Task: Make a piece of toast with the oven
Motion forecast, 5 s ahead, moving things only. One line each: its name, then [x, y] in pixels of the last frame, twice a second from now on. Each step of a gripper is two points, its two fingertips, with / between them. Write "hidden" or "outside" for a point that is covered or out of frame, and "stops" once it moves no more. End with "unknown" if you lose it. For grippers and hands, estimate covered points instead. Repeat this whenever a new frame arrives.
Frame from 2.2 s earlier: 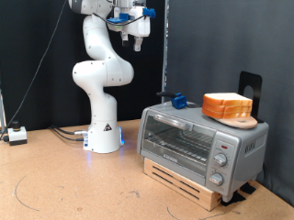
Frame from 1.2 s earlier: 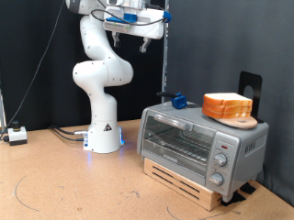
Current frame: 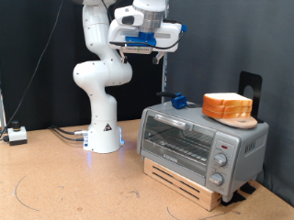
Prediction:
gripper: [126, 62]/[153, 63] [132, 68]/[154, 64] [144, 71]/[164, 63] [156, 73]/[174, 62] [155, 86]/[172, 73] [155, 92]/[171, 79] [152, 104]/[168, 92] [149, 120]/[166, 108] [148, 131]/[165, 120] [141, 137]/[160, 126] [135, 138]/[155, 127]

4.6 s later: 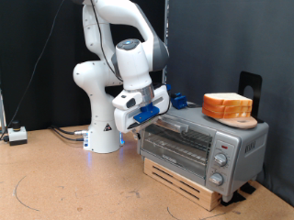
glass oven door with gray handle: [173, 145] [171, 147] [169, 149] [167, 150] [166, 152] [165, 153] [163, 156] [161, 159] [158, 164] [155, 172] [154, 178]
gripper: [140, 137]/[158, 126] [134, 139]/[154, 128] [127, 144]/[147, 134] [124, 149]/[145, 139] [123, 149]/[145, 138] [123, 149]/[145, 138] [122, 148]/[144, 138] [117, 155]/[140, 146] [115, 168]/[139, 159] [110, 183]/[136, 174] [107, 197]/[133, 189]

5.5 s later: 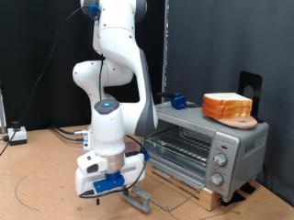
gripper: [100, 202]/[126, 195] [83, 192]/[109, 184] [96, 184]/[120, 172] [110, 160]/[130, 142] [115, 135]/[132, 116] [126, 123]/[141, 102] [153, 97]/[157, 77] [159, 88]/[157, 72] [172, 71]/[161, 61] [171, 63]/[161, 57] [165, 68]/[156, 62]

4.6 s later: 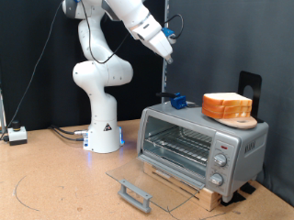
gripper: [169, 62]/[160, 56] [165, 70]/[156, 63] [167, 73]/[157, 66] [172, 83]/[162, 78] [179, 93]/[168, 87] [182, 101]/[171, 95] [186, 105]/[174, 98] [185, 104]/[177, 99] [184, 104]/[178, 100] [186, 105]/[176, 100] [185, 106]/[174, 101]

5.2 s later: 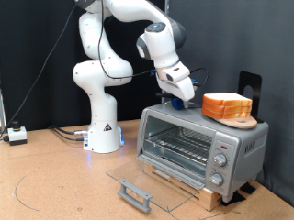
black-handled spatula with blue grip block: [178, 100] [179, 99] [179, 95] [176, 83] [170, 84] [157, 85] [139, 88] [125, 98] [133, 100] [142, 102] [150, 101]
gripper: [185, 106]/[174, 100] [183, 105]/[175, 101] [182, 100]/[177, 97] [179, 86]/[174, 83] [169, 87]/[165, 85] [159, 88]/[156, 85] [137, 91]/[136, 88] [121, 103]/[121, 100] [133, 102]/[132, 99] [142, 106]/[140, 103] [149, 105]/[146, 103]

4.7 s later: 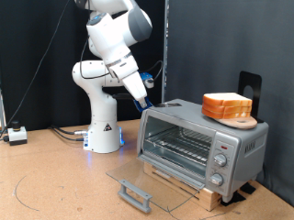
black-handled spatula with blue grip block: [145, 102] [153, 100] [159, 100] [165, 101] [171, 101] [176, 100] [182, 99] [189, 98] [193, 98] [194, 98] [195, 99]
gripper: [144, 106]/[141, 103] [153, 104]/[149, 102] [158, 105]/[155, 102] [164, 105]/[161, 103] [171, 105]/[167, 102] [175, 103]/[171, 101] [181, 103]/[177, 100] [188, 102]/[183, 99] [192, 101]/[188, 99] [195, 102]/[192, 99] [195, 101]/[192, 98]

